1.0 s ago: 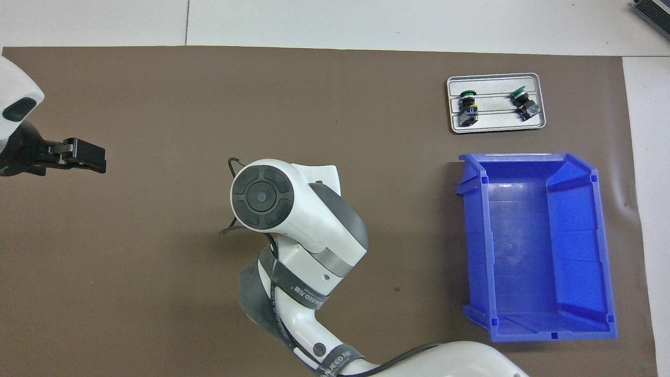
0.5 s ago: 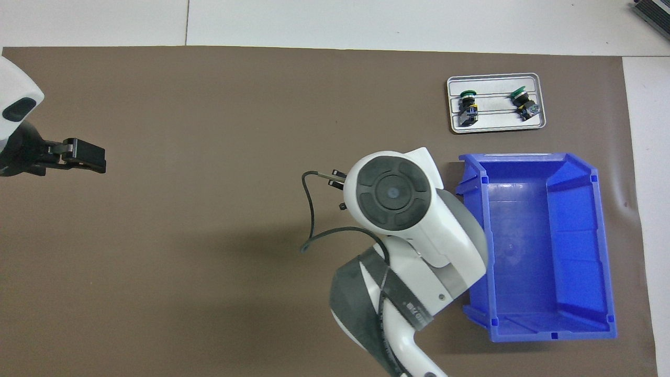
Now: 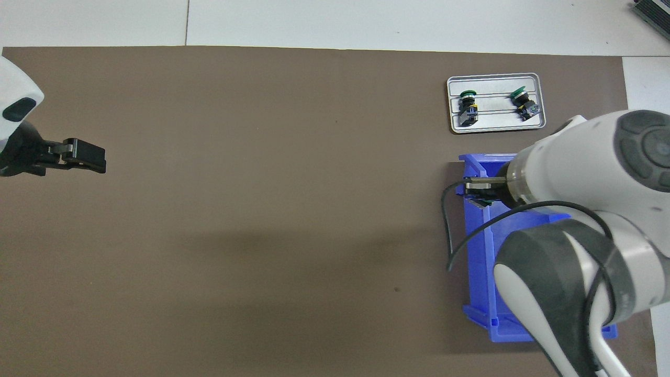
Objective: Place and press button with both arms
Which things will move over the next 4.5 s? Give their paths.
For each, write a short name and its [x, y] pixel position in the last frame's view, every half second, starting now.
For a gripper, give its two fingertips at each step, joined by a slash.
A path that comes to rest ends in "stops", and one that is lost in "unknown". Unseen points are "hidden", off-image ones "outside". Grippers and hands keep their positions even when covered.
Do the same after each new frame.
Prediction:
green-capped push button: hidden [539, 188] [530, 186] [518, 185] stops
robot's right gripper: [495, 194]/[473, 193] [552, 193]/[533, 197] [539, 186]/[523, 194] [526, 179]/[512, 188] [532, 176]/[505, 188] [553, 171]/[516, 173] [593, 161]/[547, 155] [611, 161]/[556, 154] [616, 175]/[560, 168] [613, 181]/[557, 175]

